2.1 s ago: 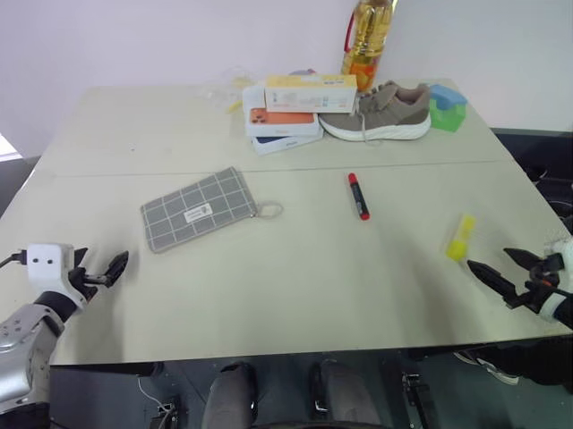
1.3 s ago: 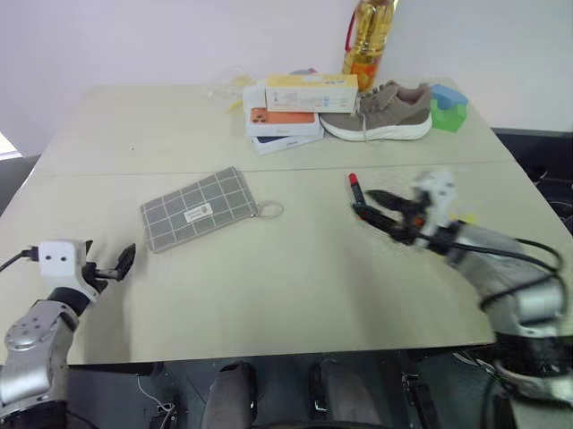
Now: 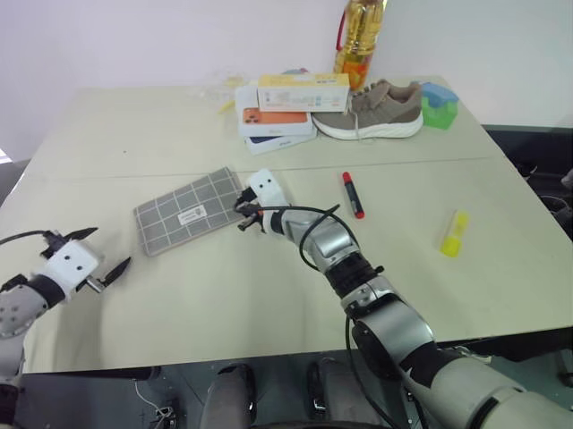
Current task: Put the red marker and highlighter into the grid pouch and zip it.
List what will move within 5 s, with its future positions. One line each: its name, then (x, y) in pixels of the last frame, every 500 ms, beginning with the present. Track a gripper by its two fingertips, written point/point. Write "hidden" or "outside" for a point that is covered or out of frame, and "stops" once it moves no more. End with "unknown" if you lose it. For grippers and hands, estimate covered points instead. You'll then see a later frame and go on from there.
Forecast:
gray grid pouch: (192, 212) (194, 210) (202, 210) (223, 230) (222, 232) (221, 234) (220, 233) (224, 219) (244, 204) (253, 204) (260, 202)
left gripper: (98, 228)/(131, 257) (141, 210)/(149, 245) (161, 233)/(155, 243) (180, 252)/(174, 265) (189, 247)/(186, 266) (199, 242)/(199, 268) (205, 239)/(206, 267) (207, 237)/(202, 249) (226, 226)/(226, 235) (235, 225)/(235, 234) (244, 223)/(244, 231)
right gripper: (234, 208)/(237, 203) (236, 211)/(239, 205) (243, 218)/(245, 213) (264, 237)/(267, 233) (262, 234)/(265, 229) (260, 232)/(264, 226) (261, 229)/(266, 221) (278, 222)/(287, 209) (292, 208)/(315, 193) (288, 204)/(293, 199) (258, 231)/(261, 227)

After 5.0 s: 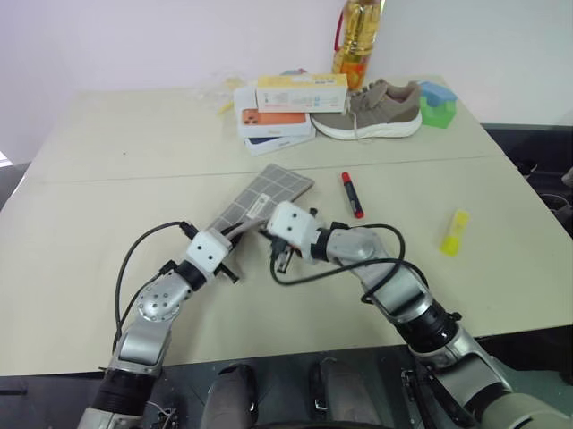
gray grid pouch: (260, 202) (262, 198) (257, 195) (255, 194) (249, 189) (244, 180) (253, 181) (262, 194) (279, 218) (287, 215) (294, 209)
red and black marker: (355, 196) (355, 196) (355, 196) (355, 196) (352, 186) (337, 174) (312, 181) (320, 195) (298, 224) hidden hidden
left gripper: (244, 223)/(244, 231) (245, 215)/(245, 225) (239, 211)/(239, 221) (237, 211)/(238, 220) (230, 208)/(233, 215) (223, 201)/(228, 206) (230, 205)/(235, 209) (235, 214)/(241, 220) (256, 231)/(254, 239) (264, 227)/(263, 235) (271, 221)/(271, 229)
right gripper: (258, 231)/(261, 227) (280, 223)/(291, 215) (317, 206)/(336, 192) (342, 199)/(361, 189) (352, 197)/(362, 193) (346, 187)/(353, 181) (323, 193)/(330, 185) (329, 203)/(334, 194) (303, 226)/(304, 217) (339, 234)/(347, 226) (393, 240)/(407, 234)

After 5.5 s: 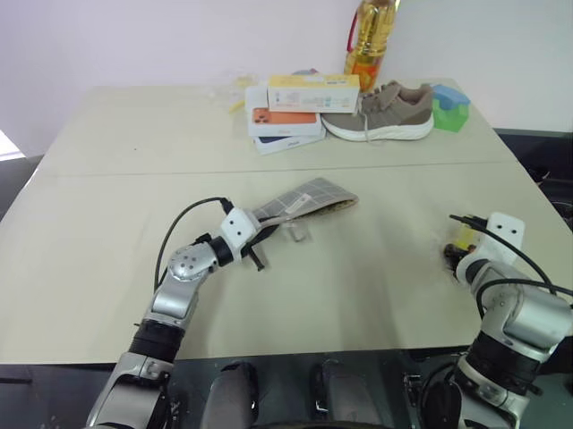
gray grid pouch: (301, 203) (291, 196) (288, 195) (293, 199) (301, 208) (310, 214) (315, 199) (316, 190) (312, 191) (295, 200) (281, 213)
yellow highlighter: (464, 238) (394, 201) (353, 203) (346, 209) (341, 215) (332, 217) (329, 194) (331, 186) (332, 187) hidden hidden
left gripper: (278, 216)/(279, 224) (266, 208)/(270, 215) (263, 207)/(267, 214) (266, 210)/(269, 216) (274, 215)/(275, 223) (289, 222)/(287, 230) (284, 204)/(288, 210) (287, 199)/(292, 204) (281, 200)/(286, 205) (253, 204)/(265, 218) (229, 206)/(251, 232)
right gripper: (447, 246)/(468, 242) (400, 221)/(412, 214) (366, 223)/(376, 209) (360, 227)/(369, 213) (354, 229)/(360, 214) (332, 226)/(340, 204) (314, 211)/(336, 174) (307, 216)/(326, 203) (349, 193)/(353, 189) (386, 198)/(398, 189) (368, 234)/(394, 218)

